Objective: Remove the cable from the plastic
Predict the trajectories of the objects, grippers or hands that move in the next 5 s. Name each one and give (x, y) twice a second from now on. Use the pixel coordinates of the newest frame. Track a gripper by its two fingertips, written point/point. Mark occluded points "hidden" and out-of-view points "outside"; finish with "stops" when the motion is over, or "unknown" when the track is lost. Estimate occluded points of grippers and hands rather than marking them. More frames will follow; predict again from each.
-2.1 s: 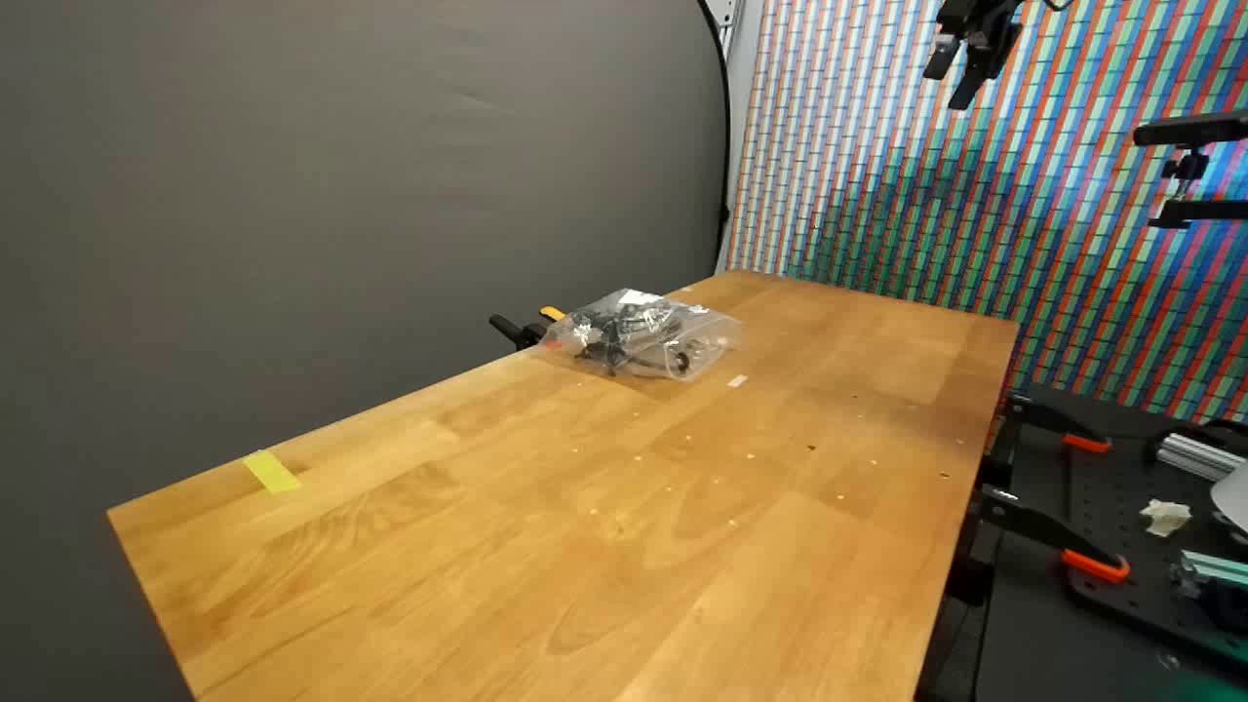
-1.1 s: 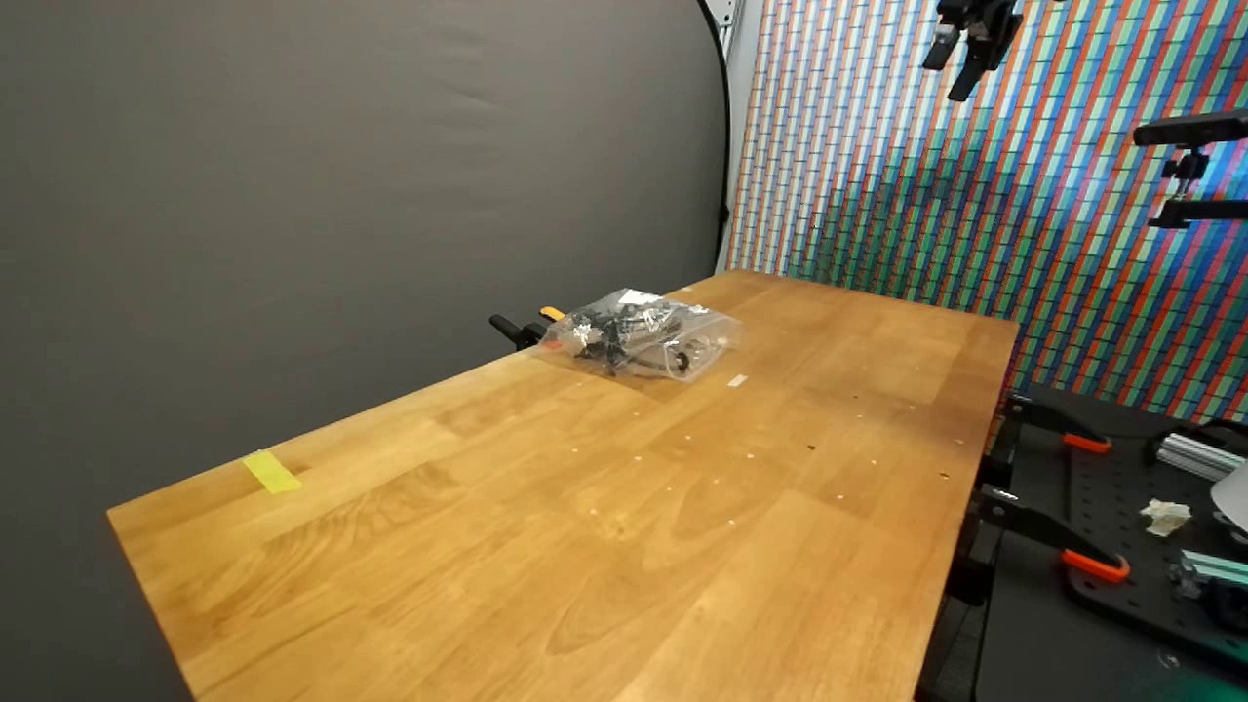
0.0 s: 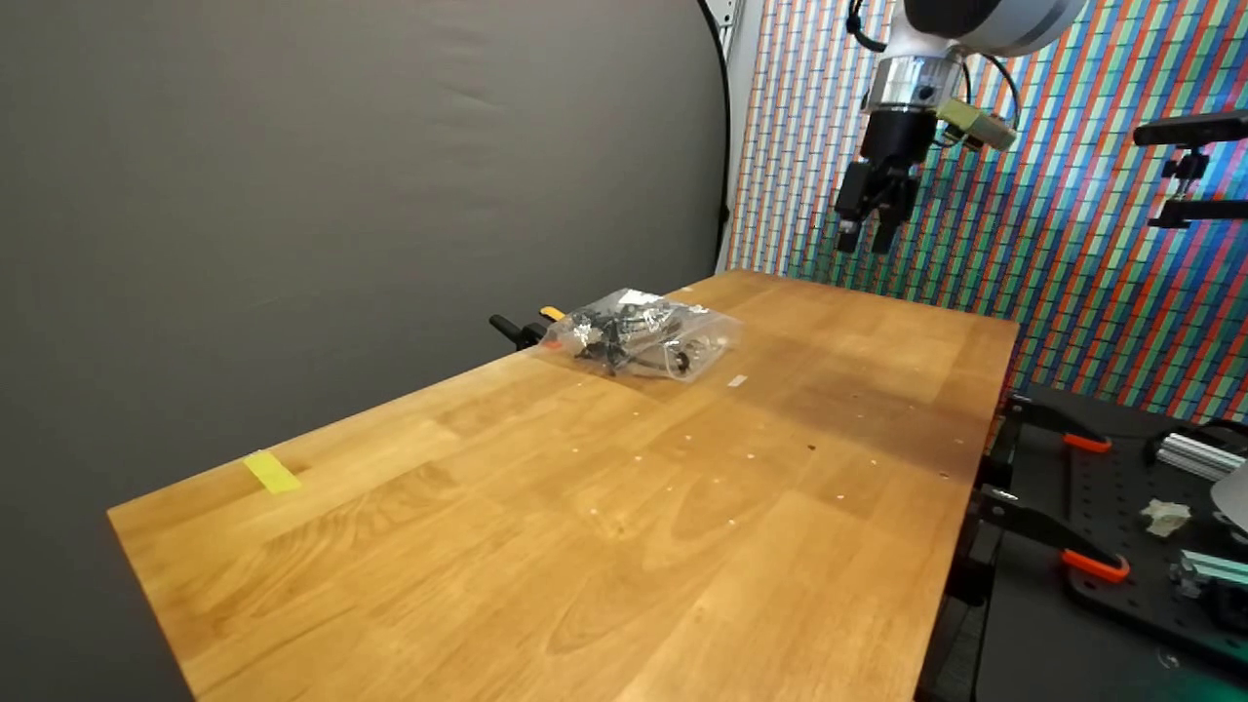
gripper: (877, 255)/(846, 255) (837, 310)/(803, 313) (795, 339)/(762, 346) (757, 343)/(724, 351) (734, 348)/(701, 353) (713, 347)/(686, 353) (712, 361)/(696, 378) (704, 353)/(695, 379) (687, 332)/(679, 360) (687, 322)/(679, 352) (683, 322)/(675, 352)

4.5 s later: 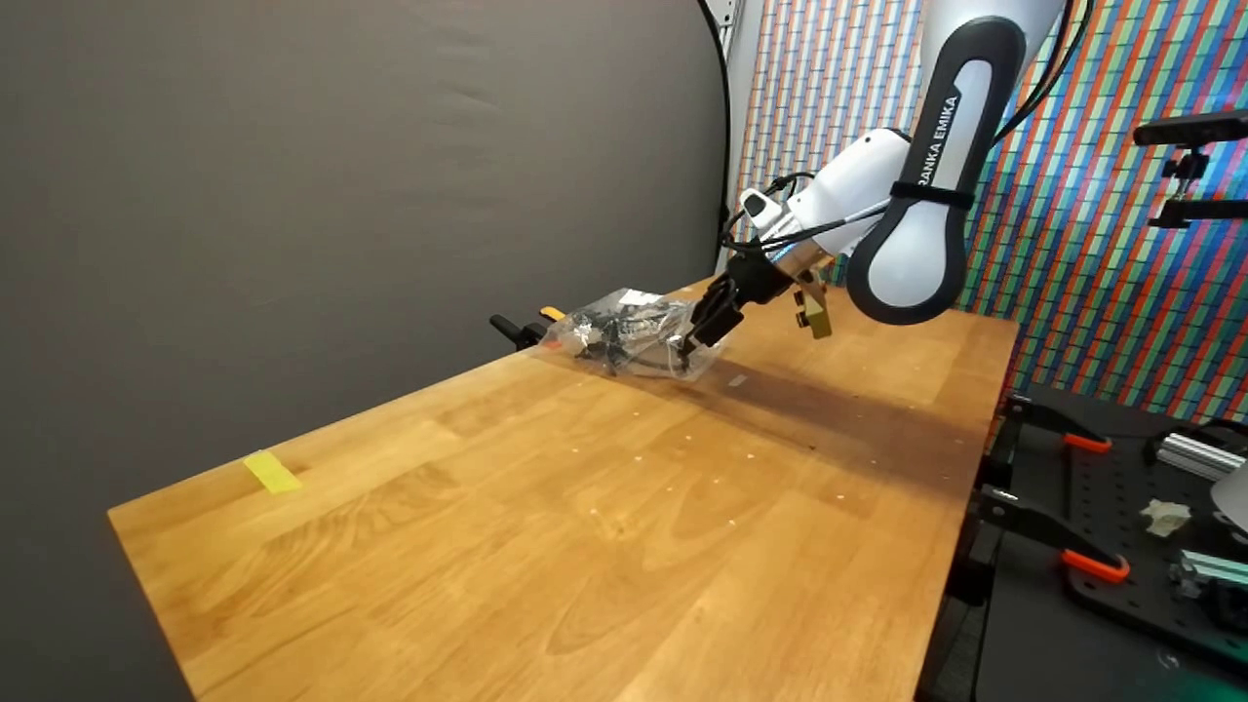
black cable with brackets: (632, 339) (632, 339) (632, 339) (632, 339) (630, 338) (624, 335) (634, 337) (653, 341) (672, 346) (737, 362) (819, 382)
clear plastic bag: (638, 335) (637, 335) (636, 335) (635, 335) (632, 334) (626, 329) (632, 332) (643, 339) (654, 345) (660, 350) (665, 355)
gripper: (687, 322)/(679, 351) (682, 322)/(675, 352) (676, 332)/(668, 362) (671, 343)/(663, 373) (662, 354)/(656, 376) (655, 362)/(653, 369) (655, 362)/(654, 366) (676, 369)/(675, 373) (718, 371)/(718, 375) (787, 375)/(787, 378) (894, 370)/(895, 372)

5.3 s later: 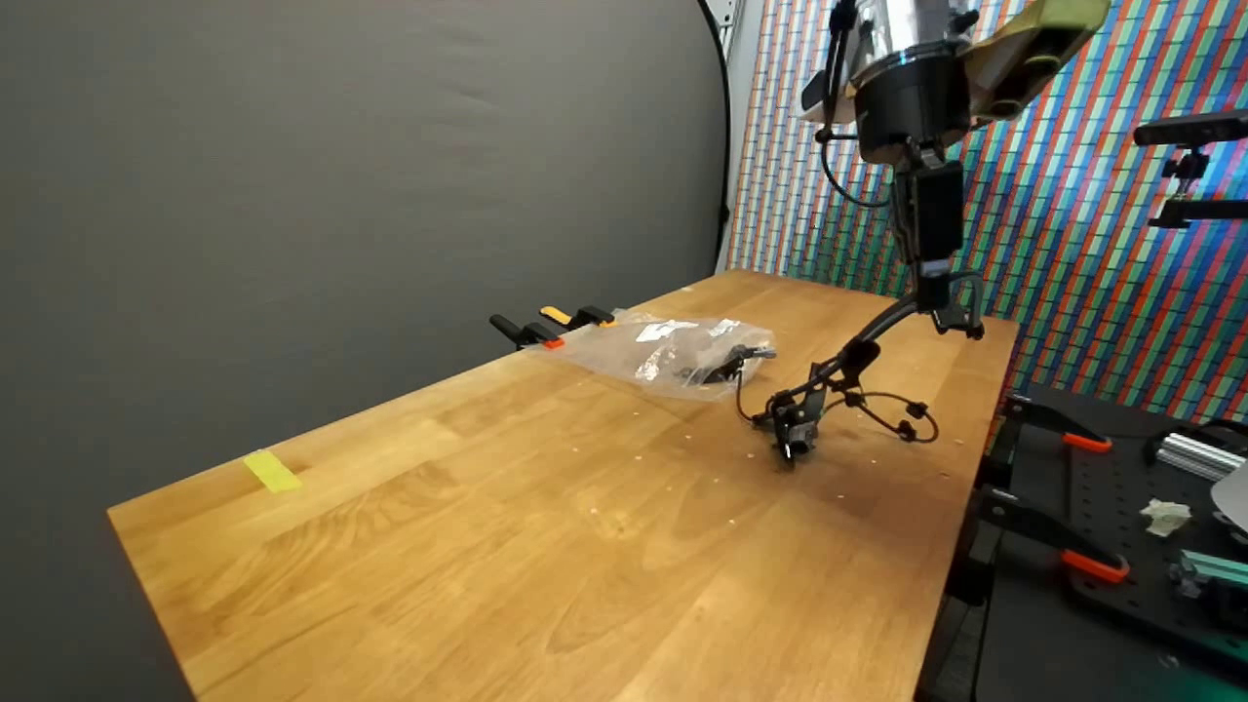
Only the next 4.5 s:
black cable with brackets: (839, 380) (814, 369) (766, 404) (708, 423) (691, 410) (721, 386) (738, 399) (732, 422) stops
gripper: (930, 310)/(933, 309) (846, 276)/(847, 274) (777, 297)/(776, 293) (719, 300)/(719, 295) (649, 276)/(645, 271) (697, 261)/(693, 256) (762, 287)/(753, 275) (801, 267)/(773, 231) (826, 212)/(787, 186) (862, 161)/(818, 164)

